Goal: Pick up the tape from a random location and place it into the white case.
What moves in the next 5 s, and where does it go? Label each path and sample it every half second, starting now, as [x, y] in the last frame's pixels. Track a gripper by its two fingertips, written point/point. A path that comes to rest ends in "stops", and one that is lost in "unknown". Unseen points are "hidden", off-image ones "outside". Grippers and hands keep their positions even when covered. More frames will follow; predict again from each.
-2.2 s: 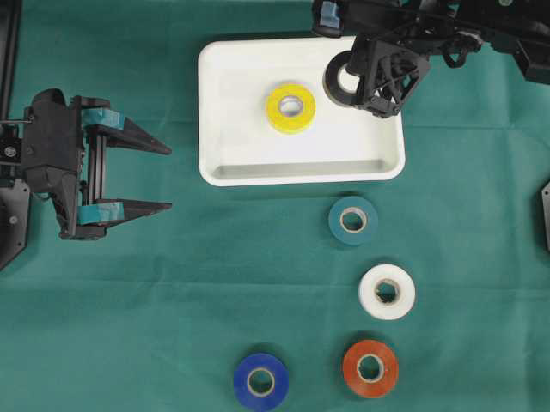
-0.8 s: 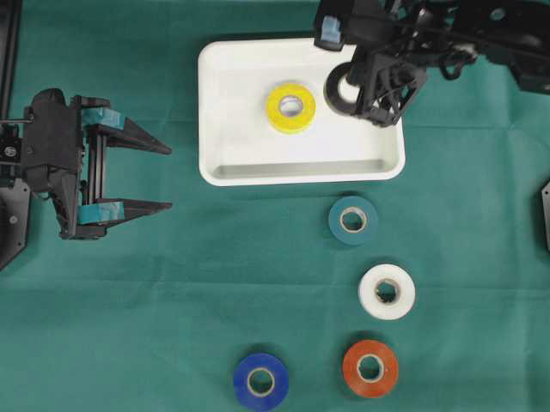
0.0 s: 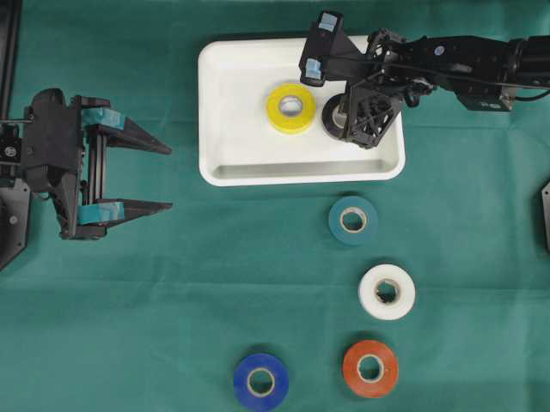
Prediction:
right gripper: [348, 95]/[345, 108] [349, 91]/[345, 114] [351, 80]/[346, 113] [356, 43]/[348, 85] [331, 102]/[325, 152] [336, 132]/[335, 189] [377, 137]/[379, 197] [416, 142]/[417, 200] [424, 155]/[426, 211] [431, 168]/[434, 221] [431, 168]/[434, 221]

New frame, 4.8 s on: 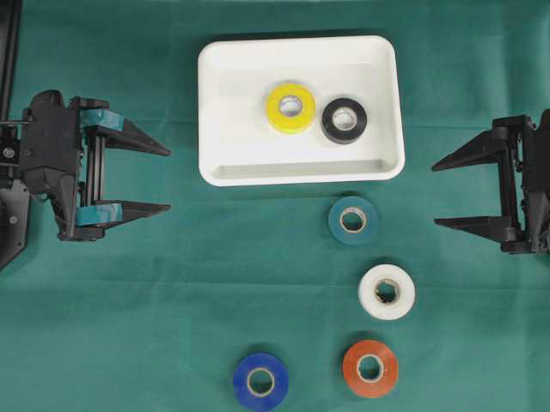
left gripper: [170, 154]/[170, 207] [166, 195]/[159, 249] [160, 260]/[140, 314] [193, 283]/[172, 338] [253, 326]/[230, 381] [268, 334]/[245, 388] [276, 337]/[253, 392] [279, 339]/[256, 395] stops

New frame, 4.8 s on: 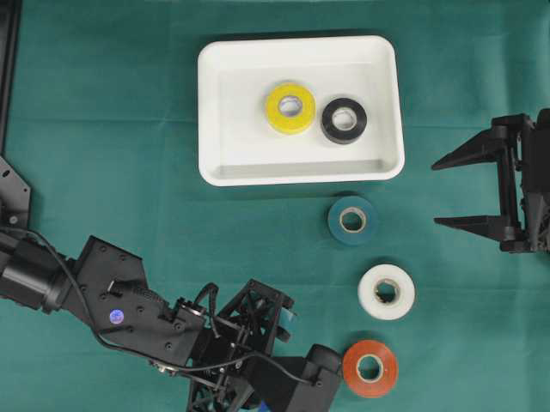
blue tape roll: [260, 381] [260, 381] [260, 381] [260, 380] [260, 376] [259, 374] [257, 373] [253, 374] [242, 376] [232, 379] [230, 379]
left gripper: [280, 342]/[258, 397] [280, 342]/[259, 396] [279, 341]/[261, 390] [277, 342]/[262, 384] [271, 349]/[263, 367] [269, 350]/[263, 364] [267, 349]/[261, 363] [264, 348]/[258, 363] [253, 346]/[247, 363] [245, 347]/[238, 365] [243, 348]/[236, 366]

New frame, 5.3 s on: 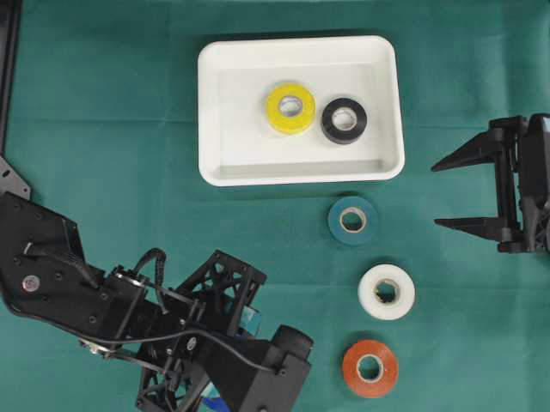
blue tape roll: [230, 379] [231, 376] [245, 330] [271, 224] [269, 135] [262, 106] [260, 106] [260, 106] [255, 117] [249, 133] [248, 141]
left gripper: [243, 348]/[236, 366] [244, 344]/[237, 362] [255, 298]/[250, 316] [273, 192]/[271, 210] [266, 103]/[268, 121] [258, 74]/[261, 92] [256, 75]/[259, 93] [256, 75]/[259, 93] [251, 88]/[254, 105] [246, 107]/[249, 122] [244, 113]/[248, 131]

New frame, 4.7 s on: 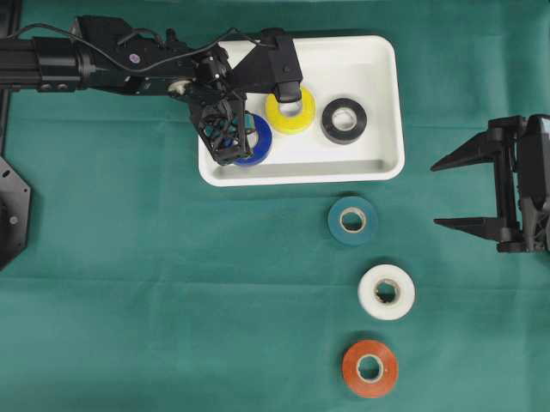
left gripper: [244, 114]/[247, 129] [245, 113]/[249, 133] [244, 109]/[251, 138] [243, 99]/[250, 134] [246, 107]/[252, 151] [252, 130]/[255, 184] [255, 160]/[255, 220] [243, 159]/[242, 219] [230, 159]/[229, 218] [191, 148]/[189, 209] [159, 140]/[156, 203]
right gripper: [431, 168]/[433, 221] [429, 168]/[432, 221] [429, 167]/[431, 221] [429, 167]/[431, 221] [429, 167]/[431, 220] [429, 167]/[431, 220] [429, 166]/[431, 219] [427, 164]/[430, 218] [426, 162]/[428, 216] [424, 156]/[427, 212] [430, 148]/[433, 206]

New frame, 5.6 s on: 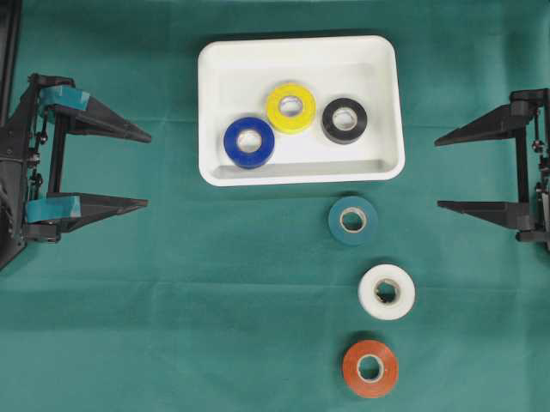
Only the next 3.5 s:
left gripper: [151, 140]/[148, 203] [135, 148]/[132, 208] stops

